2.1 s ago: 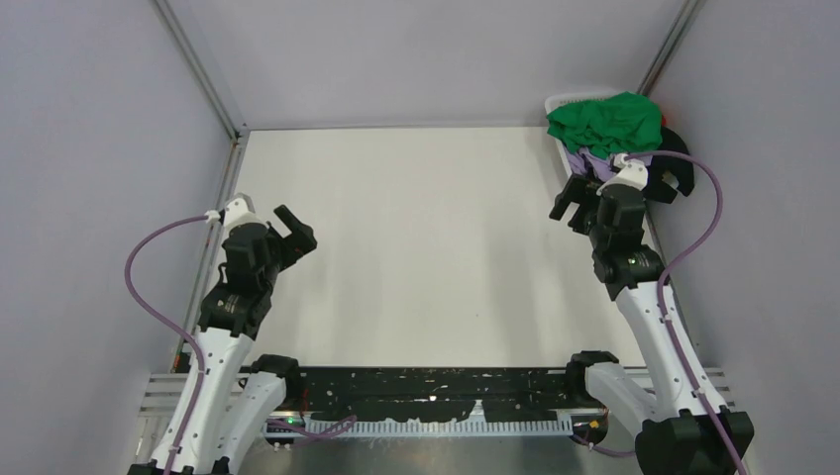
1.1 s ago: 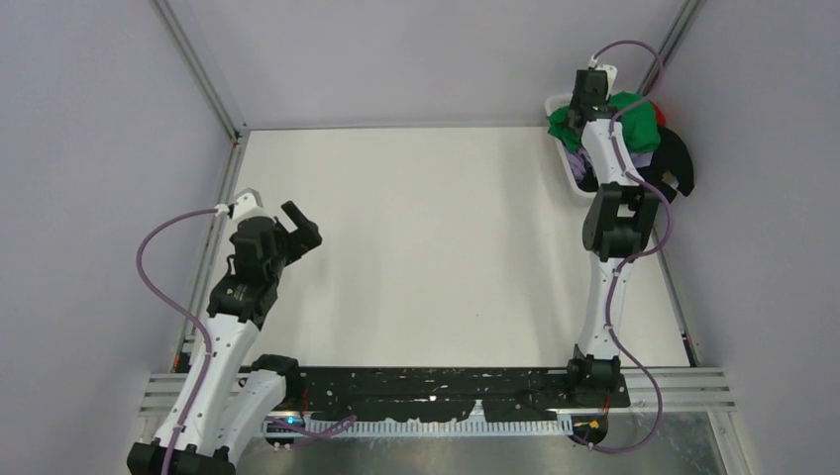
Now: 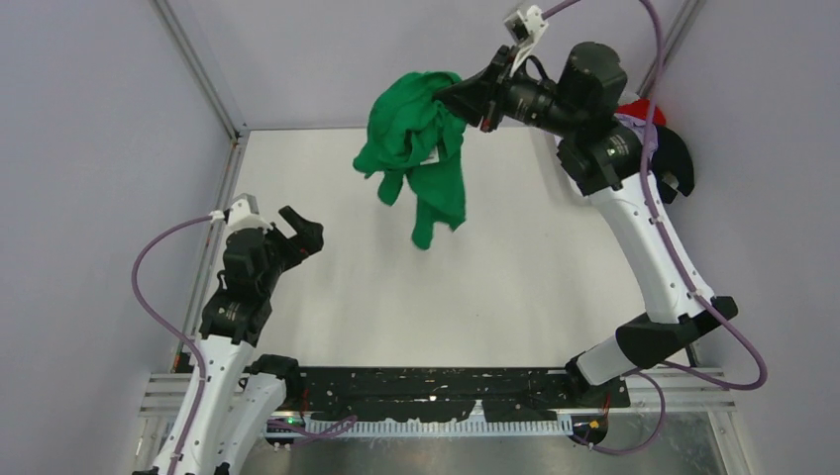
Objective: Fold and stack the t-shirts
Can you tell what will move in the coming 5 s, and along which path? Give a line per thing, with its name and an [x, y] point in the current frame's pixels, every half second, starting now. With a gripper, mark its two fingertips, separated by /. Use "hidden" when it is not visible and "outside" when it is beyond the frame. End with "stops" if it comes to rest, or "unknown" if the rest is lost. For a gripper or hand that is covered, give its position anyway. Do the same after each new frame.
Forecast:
green t-shirt: [417, 147] [441, 245] [441, 245] [441, 245] [441, 245] [439, 245] [428, 248] [437, 229] [454, 217] [437, 249] [430, 255]
robot's left gripper: [286, 242]/[319, 224] [294, 262]/[326, 244] [328, 250]/[357, 232] [375, 230]/[399, 220] [380, 244]/[396, 238] [388, 235]/[388, 235] [367, 221]/[367, 221] [329, 180]/[330, 180] [243, 174]/[244, 174] [279, 153]/[281, 153] [293, 204]/[328, 195]
robot's right gripper: [439, 93]/[441, 92] [489, 226]/[517, 229] [468, 227]/[504, 214] [433, 244]/[456, 227] [443, 250]/[458, 239] [458, 239]/[460, 238] [528, 206]/[530, 206] [581, 163]/[584, 164] [680, 145]/[683, 145] [571, 117]/[573, 118] [505, 181]/[541, 177]

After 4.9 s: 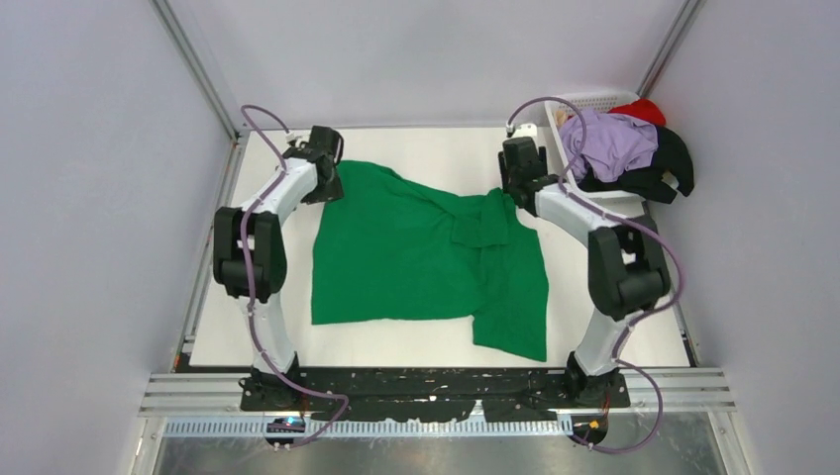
robot's left gripper: [295, 206]/[327, 199] [301, 211]/[338, 198] [336, 275]/[368, 261] [338, 249]/[369, 235] [318, 246]/[352, 231] [308, 316]/[337, 302] [317, 317]/[336, 308] [325, 314]/[335, 310] [334, 313]/[335, 313] stops
robot's right gripper: [513, 179]/[537, 177] [511, 183]/[550, 185] [488, 261]/[522, 265] [479, 225]/[510, 233] [504, 204]/[538, 214] [529, 233]/[565, 244] [532, 235]/[568, 247] [537, 238]/[574, 249] [553, 242]/[589, 258] [546, 279]/[583, 294] [537, 321]/[556, 329]

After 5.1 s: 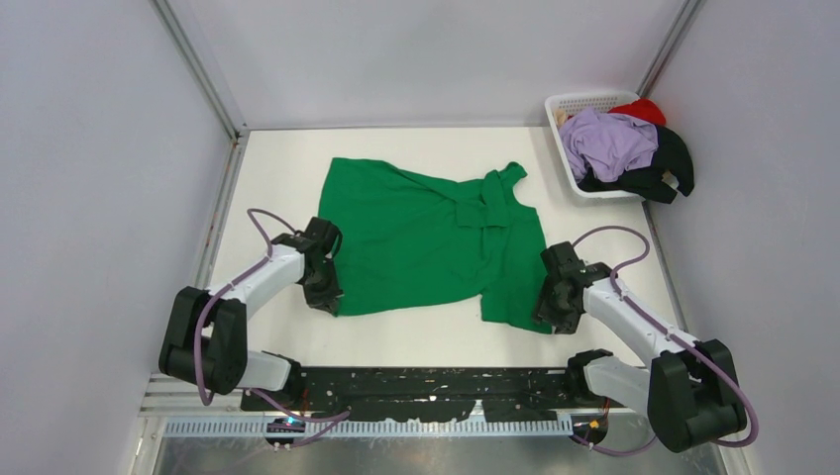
green t-shirt: [430, 241] [430, 241] [430, 227] [433, 203] [440, 189] [458, 278] [413, 270] [409, 262] [403, 253] stops
robot's left gripper: [333, 310]/[333, 309] [333, 311]/[334, 310] [338, 289]/[338, 289] [311, 178]/[311, 178] [196, 155]/[197, 155] [158, 198]/[158, 198] [281, 146]/[281, 146] [319, 169]/[320, 168] [318, 150]/[322, 147] [304, 159]/[327, 136] [313, 200]/[339, 177]
robot's right gripper: [537, 323]/[555, 331] [534, 313]/[542, 316] [526, 268]/[528, 269] [576, 137]/[578, 138] [700, 75]/[703, 75] [815, 134]/[819, 133] [600, 123]/[602, 123] [512, 175]/[514, 175] [495, 136]/[497, 137] [480, 146]/[507, 160] [444, 171]/[475, 178]

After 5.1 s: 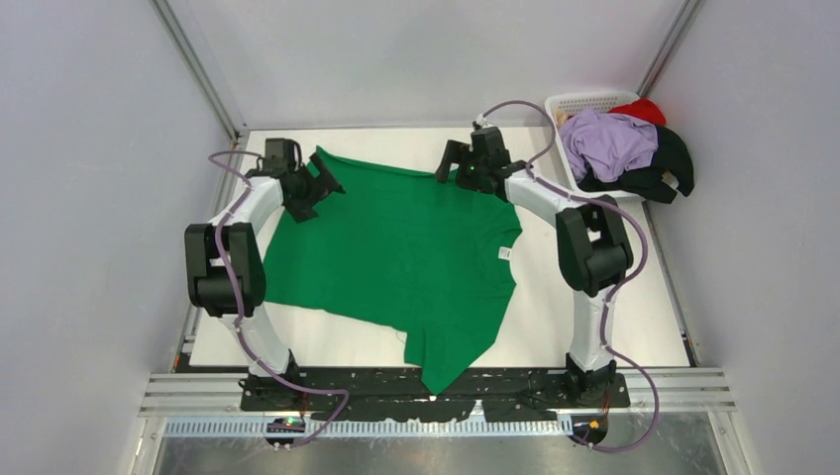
green t-shirt: [402, 255] [402, 255] [402, 253] [402, 253] [402, 253] [402, 253] [401, 252] [400, 251] [403, 248] [413, 241] [427, 233]
robot's left gripper: [318, 213]/[343, 190] [321, 232]/[346, 209] [318, 235]/[344, 214] [316, 233]/[343, 211] [314, 238]/[342, 217] [312, 240]/[340, 219] [309, 232]/[338, 211] [310, 250]/[339, 229] [317, 261]/[345, 240] [340, 275]/[368, 255] [355, 281]/[384, 260]
robot's right gripper: [437, 176]/[467, 184] [421, 161]/[447, 172] [422, 129]/[447, 141] [439, 158]/[468, 165] [434, 169]/[462, 178] [436, 140]/[460, 153] [442, 131]/[470, 138] [455, 220]/[489, 222] [473, 227]/[505, 234] [482, 191]/[511, 205] [496, 170]/[524, 184]

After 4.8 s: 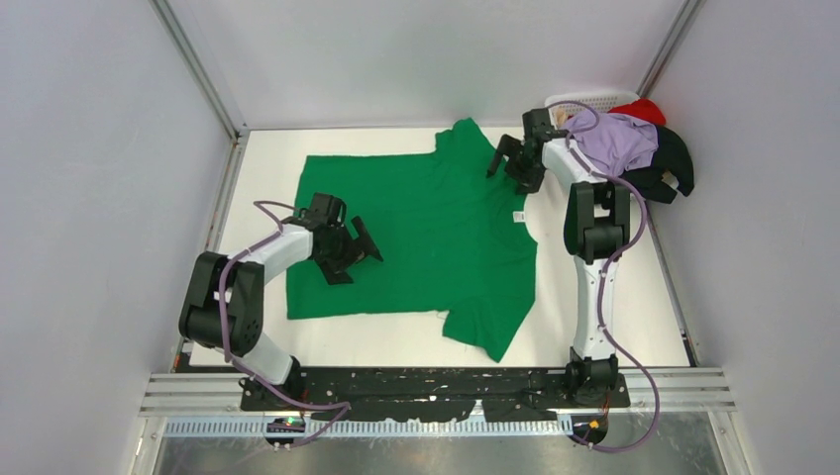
green t-shirt: [424, 235] [430, 231] [432, 231] [432, 231] [432, 231] [432, 231] [432, 231] [429, 233] [424, 240] [424, 225] [424, 216]
robot's left gripper: [353, 279]/[381, 259] [340, 271]/[372, 252] [300, 319]/[327, 296] [307, 320]/[316, 310] [312, 310]/[312, 309] [313, 297]/[313, 297] [313, 296]/[313, 295] [308, 322]/[308, 322] [310, 315]/[310, 315] [312, 263]/[312, 262] [307, 243]/[308, 242]
robot's right gripper: [489, 177]/[517, 192] [499, 177]/[530, 187] [513, 184]/[551, 191] [519, 204]/[556, 211] [516, 222]/[554, 227] [477, 310]/[510, 300] [492, 342]/[507, 338] [500, 350]/[502, 349] [493, 335]/[495, 335] [496, 269]/[497, 268] [498, 234]/[500, 234]

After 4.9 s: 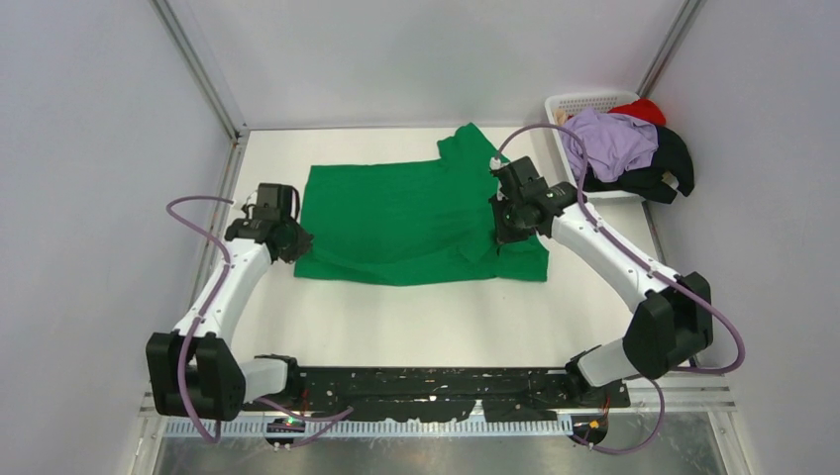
robot's left gripper: [306, 249]/[306, 248] [307, 226]/[309, 223] [293, 244]/[321, 217] [311, 259]/[339, 235] [310, 264]/[338, 241] [309, 261]/[338, 239] [311, 261]/[340, 239] [311, 262]/[340, 240] [311, 269]/[340, 248] stops
robot's right gripper: [498, 240]/[500, 240] [489, 212]/[500, 210] [480, 224]/[514, 221] [447, 241]/[478, 236] [452, 194]/[484, 190] [471, 200]/[502, 187] [491, 227]/[504, 212] [496, 219]/[498, 217] [504, 208]/[505, 206] [501, 183]/[505, 179] [488, 176]/[517, 158]

